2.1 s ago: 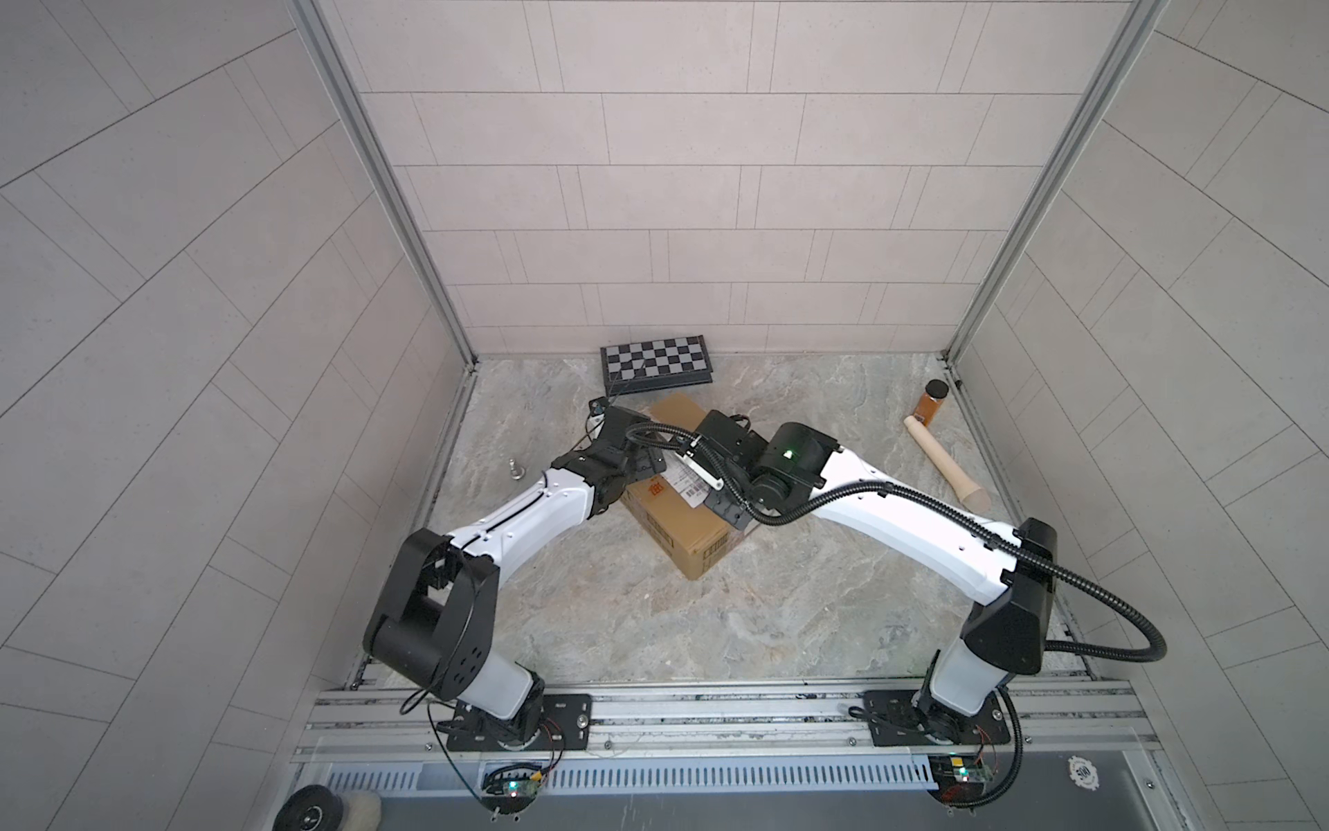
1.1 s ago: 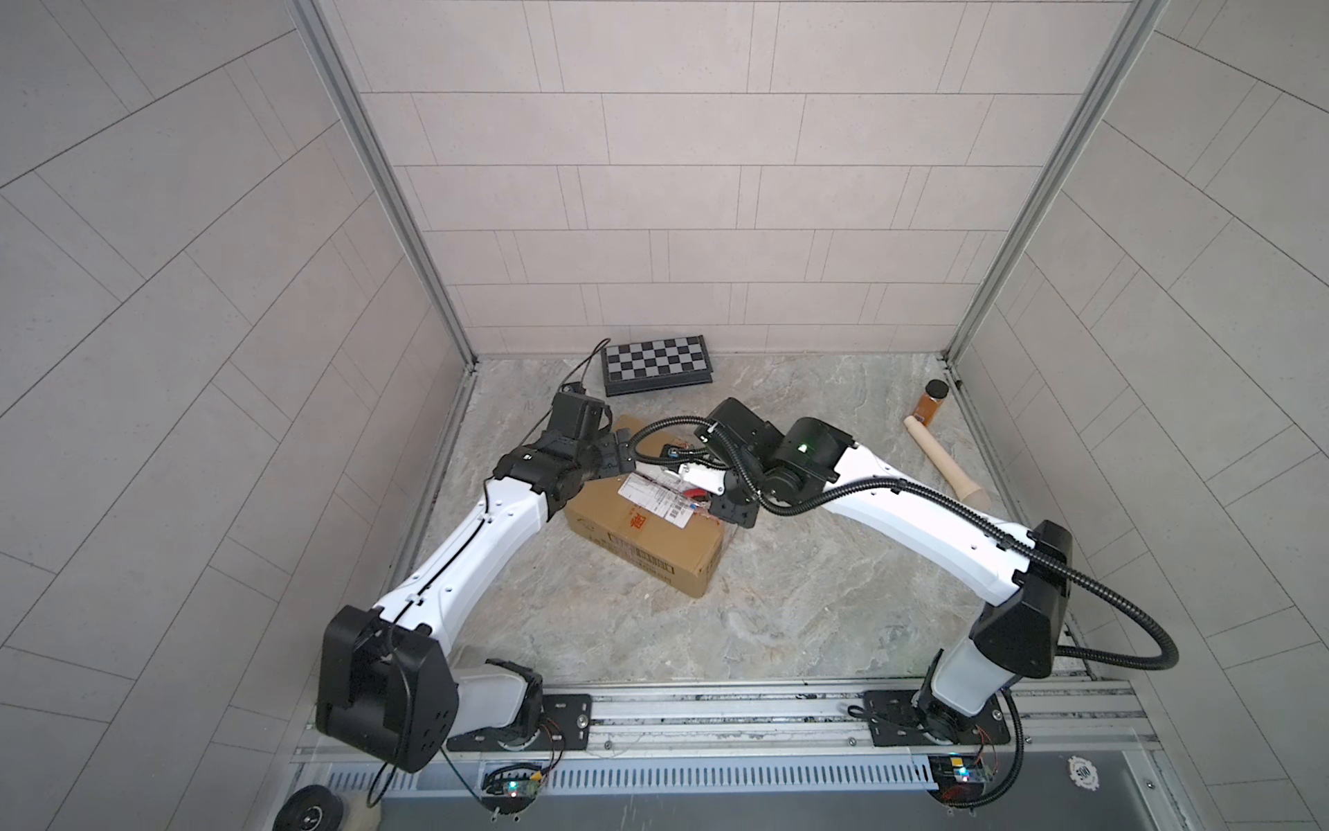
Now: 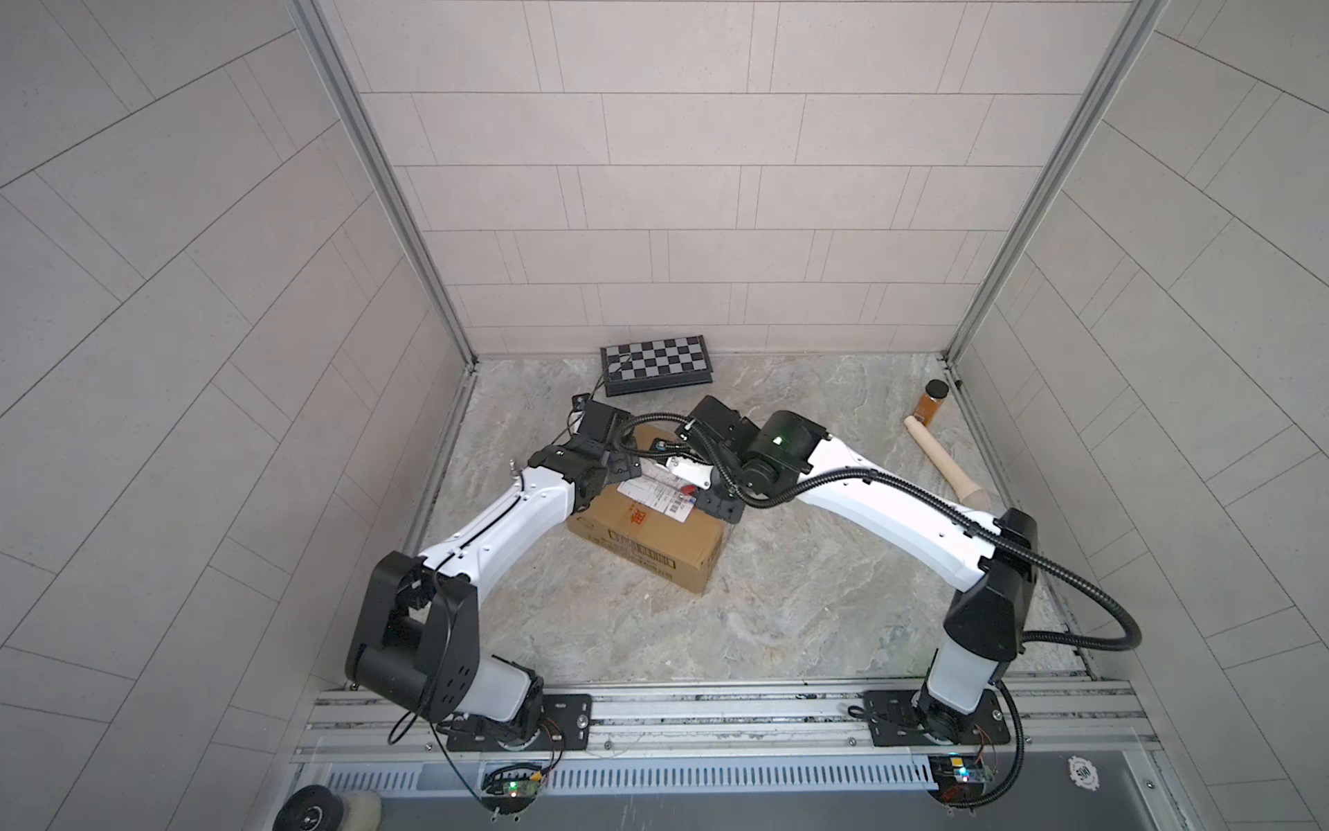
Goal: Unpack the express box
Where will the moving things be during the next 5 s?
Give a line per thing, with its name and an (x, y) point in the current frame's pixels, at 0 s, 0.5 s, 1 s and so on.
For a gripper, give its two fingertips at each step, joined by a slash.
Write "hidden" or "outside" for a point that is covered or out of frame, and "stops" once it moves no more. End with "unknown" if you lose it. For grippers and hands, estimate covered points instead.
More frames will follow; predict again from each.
cardboard express box: (654, 503) (661, 501) (670, 502) (669, 500) (672, 497) (671, 495) (669, 483) (675, 477) (679, 473) stops
red utility knife: (700, 492) (709, 493) (721, 494) (717, 490) (729, 489) (724, 488) (714, 477) (712, 474) stops
left gripper: (638, 476)/(635, 453) (643, 473)/(638, 450) (647, 471)/(641, 448) (646, 469)/(640, 446) (649, 464)/(643, 443) (648, 462)/(642, 441) (638, 448)/(632, 417) (647, 484)/(641, 455) stops
right gripper: (706, 503)/(714, 488) (716, 503)/(724, 489) (727, 504)/(736, 491) (723, 500)/(731, 486) (735, 499)/(743, 484) (729, 499)/(737, 484) (717, 489)/(727, 474) (714, 486)/(725, 472) stops

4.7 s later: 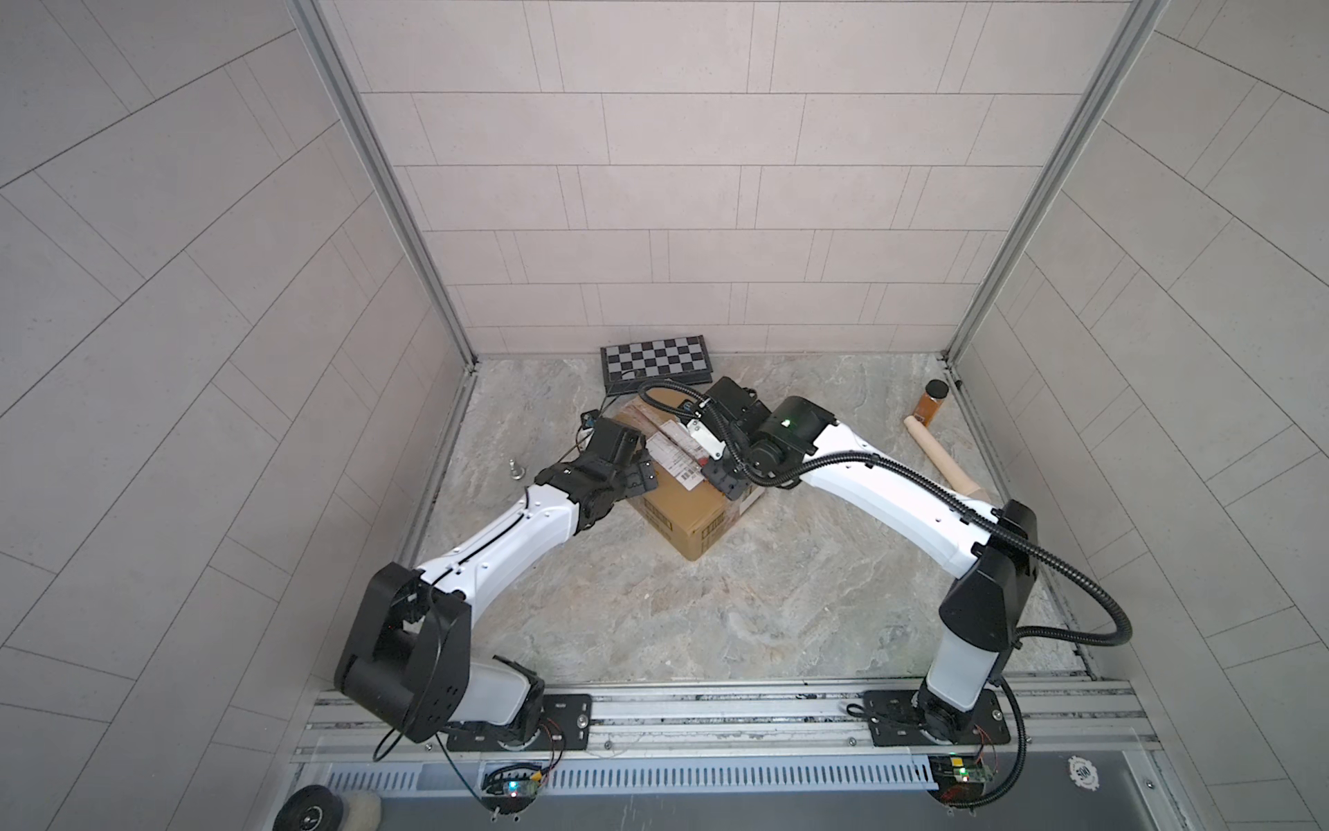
red utility knife: (710, 465) (714, 465) (722, 464) (724, 462) (733, 463) (737, 467) (730, 463) (724, 464) (716, 467) (717, 476) (718, 482)
left gripper: (656, 486)/(648, 459) (658, 482)/(649, 456) (661, 479)/(653, 454) (664, 477)/(655, 452) (667, 476)/(658, 451) (667, 476)/(658, 451) (662, 480)/(651, 454) (659, 488)/(646, 460) (672, 487)/(659, 460) (680, 483)/(668, 458) (684, 482)/(671, 457)
right gripper: (712, 478)/(723, 465) (716, 477)/(726, 465) (724, 476)/(734, 464) (726, 474)/(737, 462) (735, 476)/(745, 463) (739, 480)/(750, 467) (730, 475)/(742, 463) (725, 475)/(736, 463) (718, 479)/(728, 467) (718, 488)/(730, 476) (718, 494)/(730, 482)

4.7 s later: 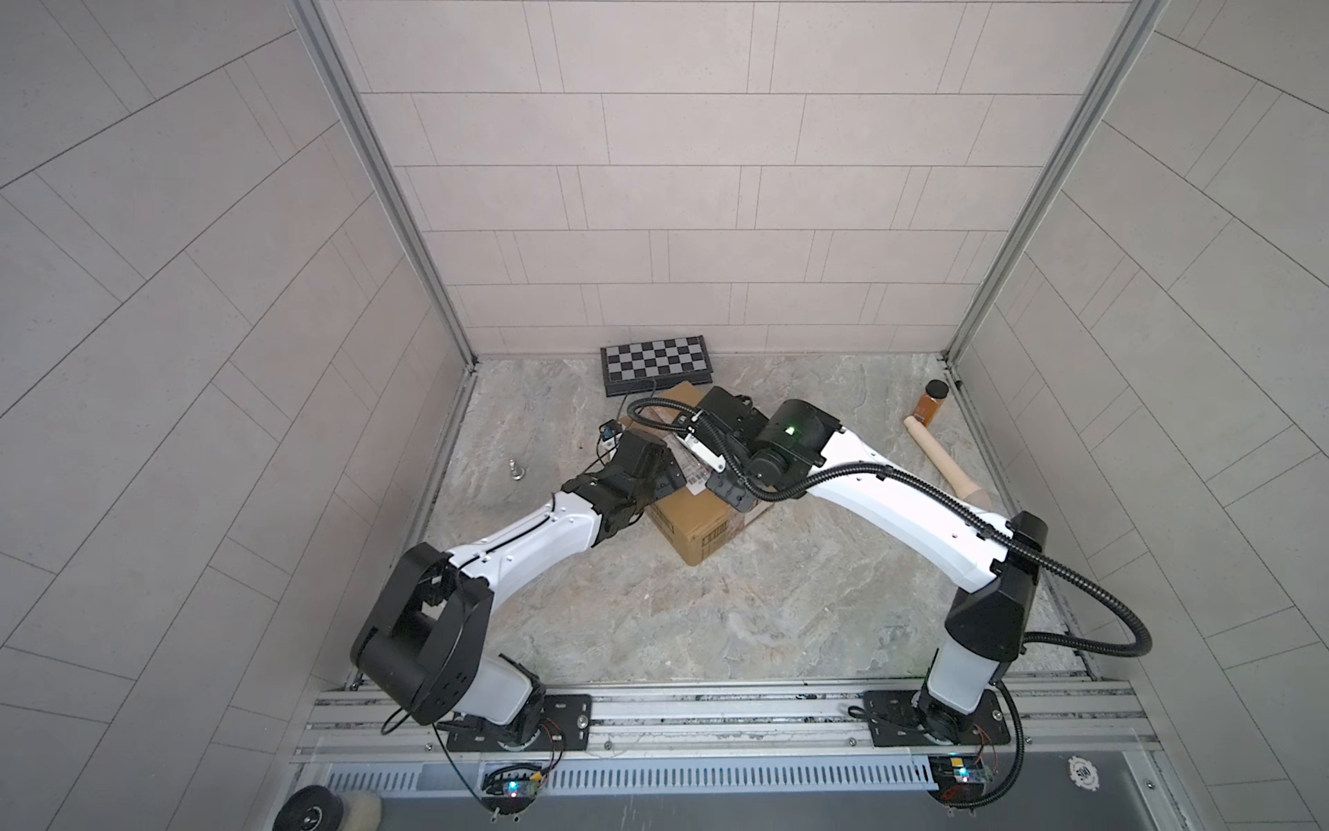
red utility knife: (718, 480) (718, 483) (717, 486) (723, 488) (739, 492) (743, 501) (742, 490) stops
right gripper: (718, 492)/(731, 480) (718, 495)/(730, 483) (717, 498)/(729, 486) (723, 501)/(735, 488) (741, 505)/(754, 492) (745, 513)/(758, 501) (746, 503)/(759, 490) stops

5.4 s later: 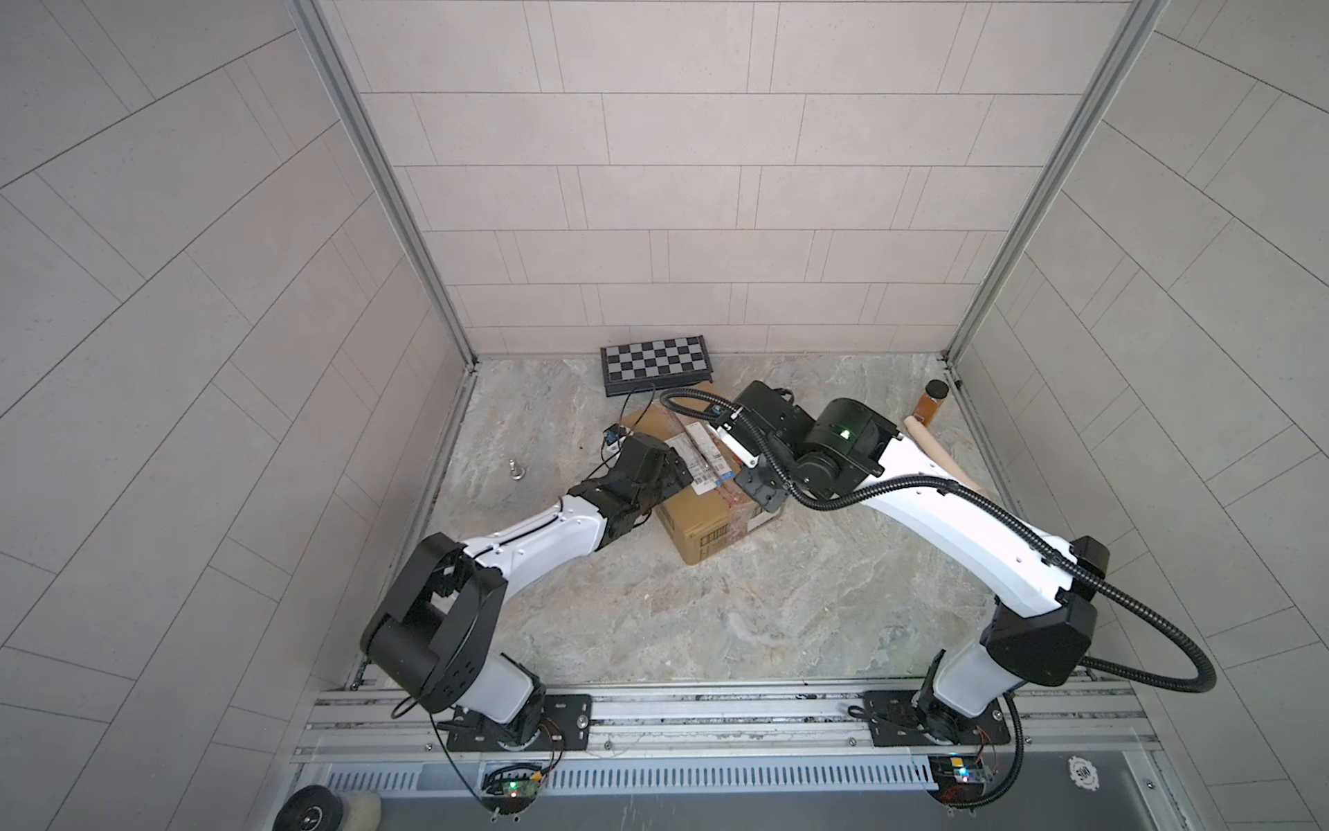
cardboard express box: (696, 472) (696, 472) (696, 472) (696, 472) (696, 472) (696, 472) (696, 472) (696, 472) (679, 489) (661, 512) (666, 510)
red utility knife: (743, 482) (741, 487) (738, 488) (735, 488) (731, 487) (732, 489) (733, 489) (732, 486) (728, 498) (725, 518) (727, 524)
left gripper: (691, 480)/(677, 455) (691, 480)/(677, 455) (691, 480)/(677, 455) (691, 480)/(677, 455) (691, 480)/(677, 455) (691, 480)/(677, 455) (690, 480)/(676, 455) (679, 488)/(665, 461) (671, 484)/(660, 455) (655, 490)/(646, 458) (629, 526)/(616, 490)
right gripper: (748, 494)/(760, 482) (743, 499)/(755, 487) (740, 501)/(753, 488) (737, 501)/(749, 488) (733, 500)/(745, 487) (734, 502)/(747, 489) (734, 502)/(746, 489) (732, 499)/(745, 486) (731, 509)/(742, 496) (731, 527)/(739, 515) (732, 535)/(741, 522)

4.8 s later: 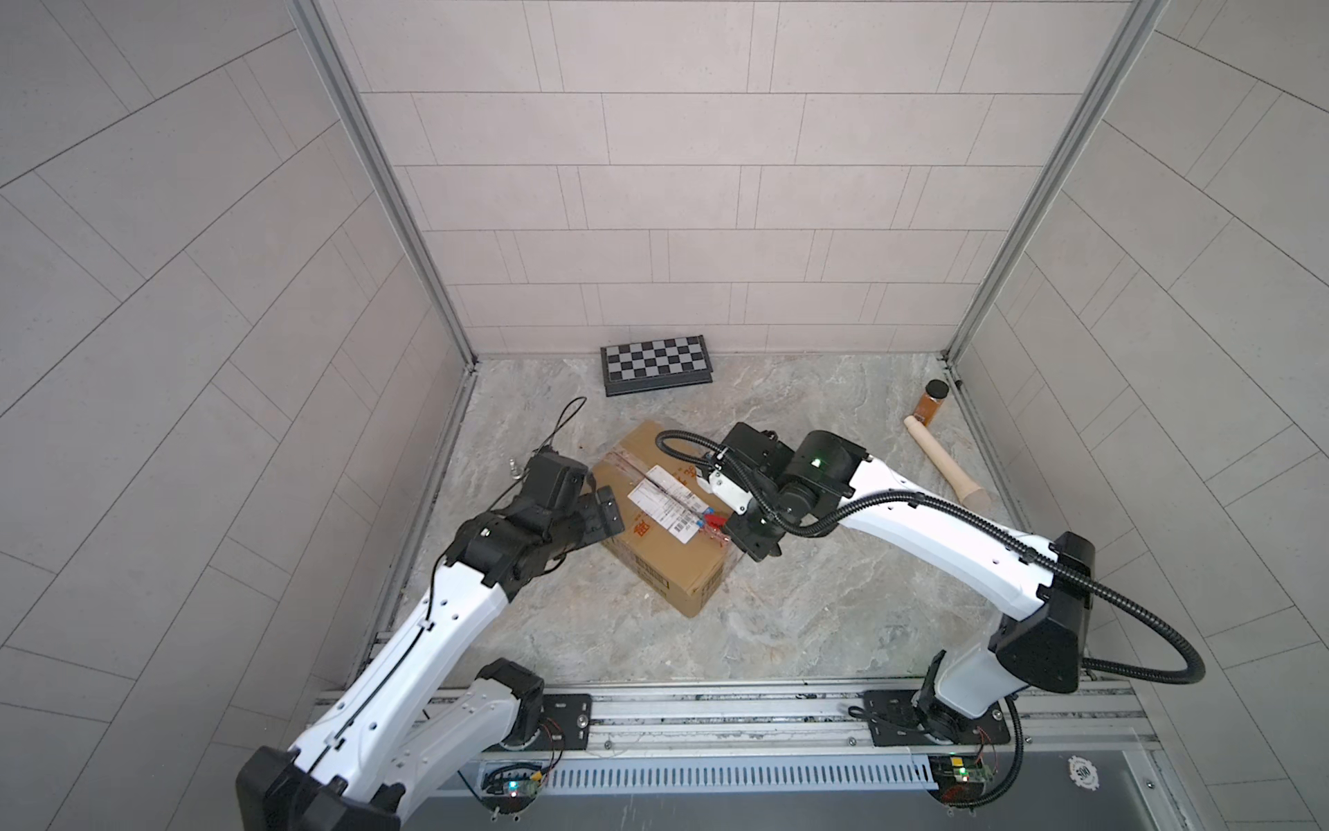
cardboard express box: (667, 515) (664, 499) (672, 494) (675, 492) (677, 490) stops
red utility knife: (729, 528) (723, 517) (730, 516) (737, 514) (740, 517) (736, 516) (740, 520) (745, 524) stops
left gripper: (623, 528)/(611, 490) (640, 524)/(627, 488) (659, 510)/(646, 481) (670, 502)/(657, 476) (672, 501)/(660, 476) (669, 505)/(657, 477) (667, 515)/(653, 485) (680, 515)/(667, 487) (694, 515)/(681, 490) stops

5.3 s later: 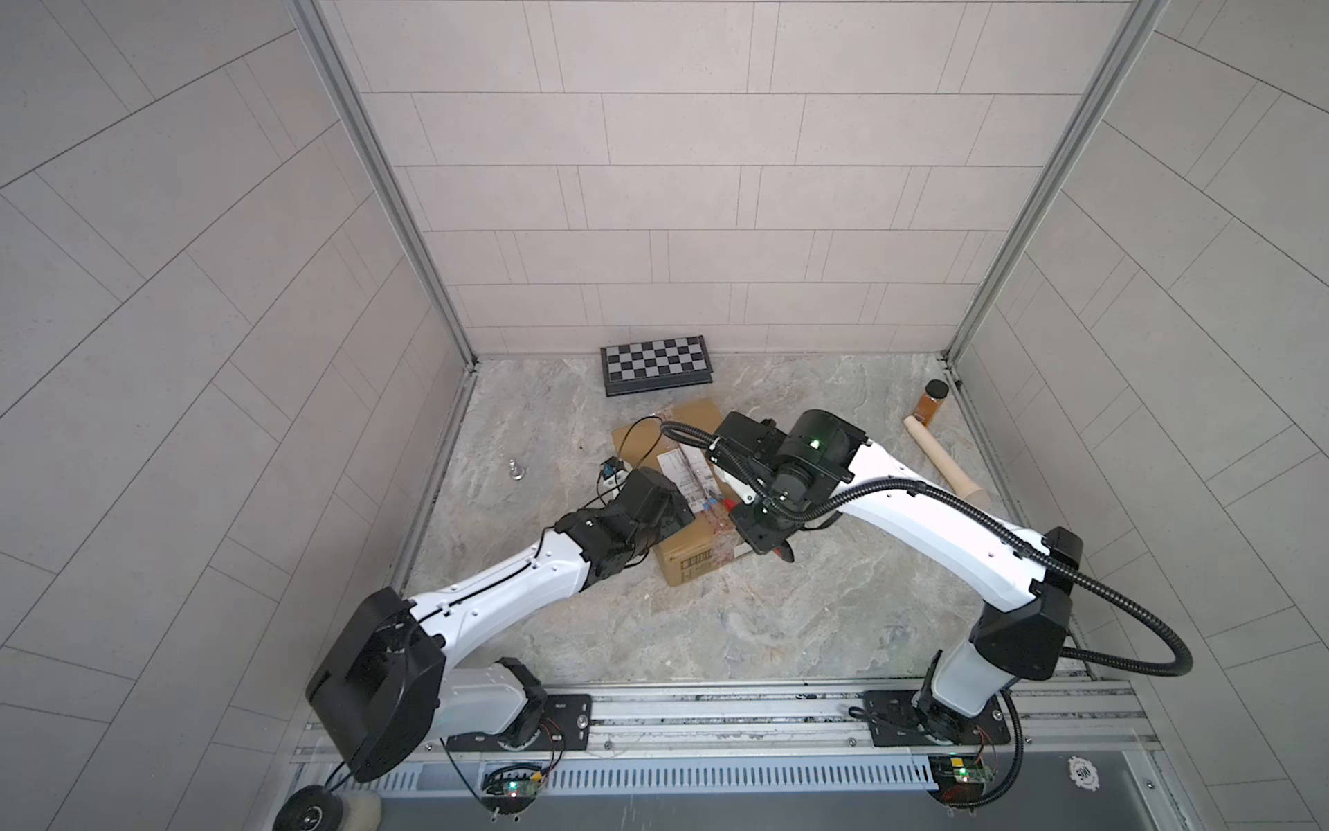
red utility knife: (752, 521) (747, 530) (743, 532) (743, 533) (742, 534) (743, 535) (764, 507) (795, 512) (808, 530) (792, 524) (779, 515)
left gripper: (691, 517)/(681, 494) (691, 517)/(681, 494) (691, 517)/(681, 495) (691, 519)/(681, 496) (691, 519)/(680, 497) (688, 519)/(678, 497) (676, 526)/(664, 498) (651, 489)/(642, 456) (643, 457)/(637, 422) (661, 469)/(656, 432) (671, 482)/(667, 445)
right gripper: (748, 528)/(760, 515) (743, 536)/(755, 524) (737, 538)/(750, 526) (737, 539)/(750, 527) (735, 540)/(749, 528) (734, 540)/(749, 529) (759, 514)/(773, 503) (791, 520)/(806, 510) (805, 538)/(819, 528) (790, 533)/(804, 523) (777, 526)/(791, 515)

